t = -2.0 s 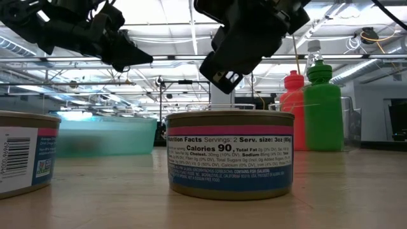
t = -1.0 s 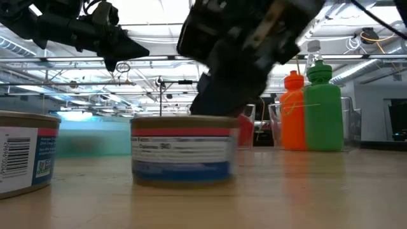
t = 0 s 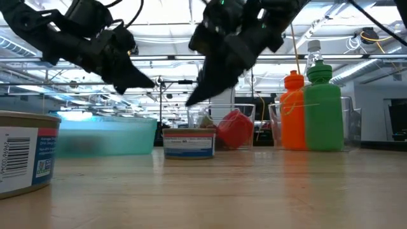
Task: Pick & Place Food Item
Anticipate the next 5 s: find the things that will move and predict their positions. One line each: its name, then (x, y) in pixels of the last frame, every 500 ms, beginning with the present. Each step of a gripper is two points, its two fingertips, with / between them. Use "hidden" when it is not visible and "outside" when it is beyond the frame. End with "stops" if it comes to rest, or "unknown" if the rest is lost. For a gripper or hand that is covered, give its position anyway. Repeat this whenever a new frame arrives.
salmon can with blue and pink label: (189, 144) (190, 144) (190, 144) (205, 135) (212, 132) (209, 132) (204, 132) (199, 131) (195, 131) (196, 131) (202, 131)
robot's left gripper: (156, 83)/(156, 83) (156, 80)/(156, 79) (153, 76)/(153, 76) (172, 95)/(171, 94) (183, 98)/(178, 96) (188, 91)/(178, 97) (208, 104)/(202, 115) (209, 106)/(203, 116) (211, 105)/(203, 115) (212, 100)/(204, 112) (197, 75)/(189, 82)
robot's right gripper: (188, 109)/(188, 109) (209, 131)/(209, 131) (220, 145)/(220, 145) (233, 158)/(233, 158) (233, 158)/(233, 158) (219, 148)/(219, 148) (211, 138)/(211, 138) (208, 135)/(208, 135) (202, 126)/(202, 126) stops

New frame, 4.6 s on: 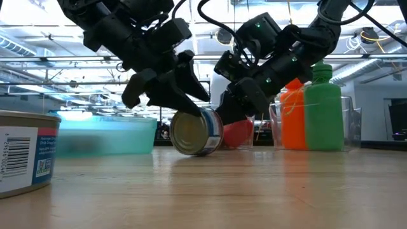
salmon can with blue and pink label: (196, 132) (203, 131) (209, 131) (216, 130) (212, 131) (208, 131) (207, 131) (199, 131) (188, 131) (184, 124) (160, 101)
robot's left gripper: (212, 97)/(204, 110) (193, 81)/(184, 86) (189, 89)/(174, 89) (188, 87)/(172, 89) (193, 83)/(175, 87) (197, 82)/(182, 82) (201, 100)/(179, 102) (205, 107)/(184, 111) (208, 120)/(187, 126) (200, 124)/(190, 126) (183, 76)/(178, 80)
robot's right gripper: (202, 127)/(202, 127) (203, 128)/(203, 128) (203, 128)/(203, 128) (230, 64)/(230, 64) (251, 47)/(251, 47) (236, 94)/(236, 94) (233, 114)/(233, 114) (227, 127)/(227, 127) (219, 127)/(219, 127) (219, 126)/(219, 126) (222, 129)/(222, 129)

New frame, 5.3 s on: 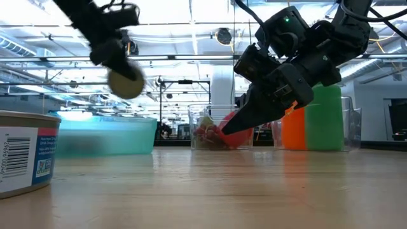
salmon can with blue and pink label: (126, 81) (94, 102) (81, 115) (81, 123) (81, 130) stops
robot's left gripper: (138, 74)/(139, 79) (104, 101)/(107, 109) (91, 116)/(91, 126) (90, 123)/(89, 141) (89, 114)/(88, 129) (101, 96)/(102, 105) (122, 57)/(122, 56) (123, 52)/(123, 52) (115, 38)/(115, 37) (118, 52)/(118, 52) (117, 51)/(117, 51)
robot's right gripper: (223, 130)/(223, 130) (224, 131)/(224, 131) (224, 131)/(224, 131) (224, 131)/(224, 131) (224, 131)/(224, 131) (224, 131)/(224, 131) (224, 131)/(224, 131) (225, 132)/(225, 132) (212, 108)/(212, 108) (230, 69)/(230, 69) (235, 80)/(235, 80)

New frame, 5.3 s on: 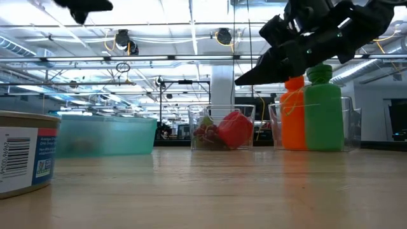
yellow toy fruit: hidden hidden hidden hidden hidden hidden (31, 66) hidden hidden hidden (201, 43)
robot's left gripper: (115, 10)/(114, 8) (65, 46)/(63, 39) (8, 60)/(23, 52) outside/(19, 100) outside outside/(1, 168) outside (117, 15)/outside outside outside (212, 57)/(218, 50)
robot's right gripper: (235, 83)/(235, 83) (236, 85)/(236, 85) (235, 83)/(235, 83) (234, 78)/(234, 78) (234, 78)/(234, 78) (234, 78)/(234, 78) (232, 74)/(232, 74) (230, 69)/(230, 69) (231, 58)/(231, 58) (232, 52)/(232, 52) (232, 52)/(232, 52)

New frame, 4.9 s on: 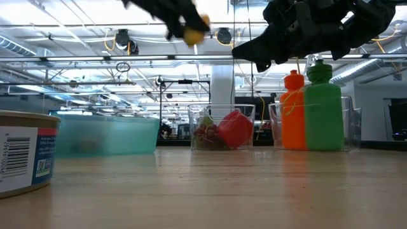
salmon can with blue and pink label: (86, 134) (86, 134) (86, 134) (86, 134) (86, 134) (86, 134) (86, 134) hidden hidden (95, 134) (95, 134)
salmon can with blue and pink label: (0, 155) (0, 155) (0, 155) (0, 155) (0, 155) (0, 155) (0, 155) (50, 153) (111, 149) (171, 144) (171, 144)
yellow toy fruit: (196, 31) (221, 91) (225, 115) (219, 119) stops
robot's left gripper: (204, 35)/(209, 28) (225, 98)/(235, 92) (211, 79)/(222, 70) (124, 13)/(129, 4) (88, 27)/(88, 26) outside (23, 74)/(23, 73) (30, 138)/(29, 137) (159, 137)/(159, 137) (187, 85)/(186, 84) (167, 45)/(167, 45)
robot's right gripper: (232, 52)/(232, 52) (232, 53)/(232, 53) (233, 56)/(233, 56) (235, 61)/(235, 61) (235, 61)/(235, 61) (236, 66)/(236, 66) (233, 69)/(233, 69) (234, 71)/(234, 71) (234, 71)/(234, 71) (236, 75)/(236, 75) (236, 78)/(236, 78)

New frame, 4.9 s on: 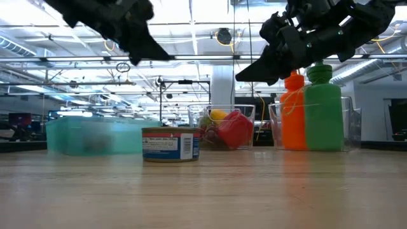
salmon can with blue and pink label: (171, 144) (171, 144) (171, 144) (172, 143) (174, 142) (176, 139) (179, 137) (194, 132) (195, 131) (197, 131) (199, 131)
robot's left gripper: (171, 58)/(171, 58) (162, 79)/(162, 79) (163, 85)/(163, 85) (165, 80)/(165, 79) (155, 81)/(154, 81) (142, 86)/(139, 85) (149, 115)/(134, 124) (174, 96)/(164, 117) (183, 93)/(171, 115) (198, 83)/(181, 99) (198, 90)/(178, 104)
robot's right gripper: (236, 78)/(236, 78) (231, 76)/(231, 76) (216, 91)/(216, 91) (189, 127)/(189, 127) (207, 151)/(207, 151) (224, 167)/(224, 167) (229, 170)/(229, 170) (235, 175)/(235, 175) (215, 138)/(215, 138) (202, 114)/(202, 114) (206, 119)/(206, 119)

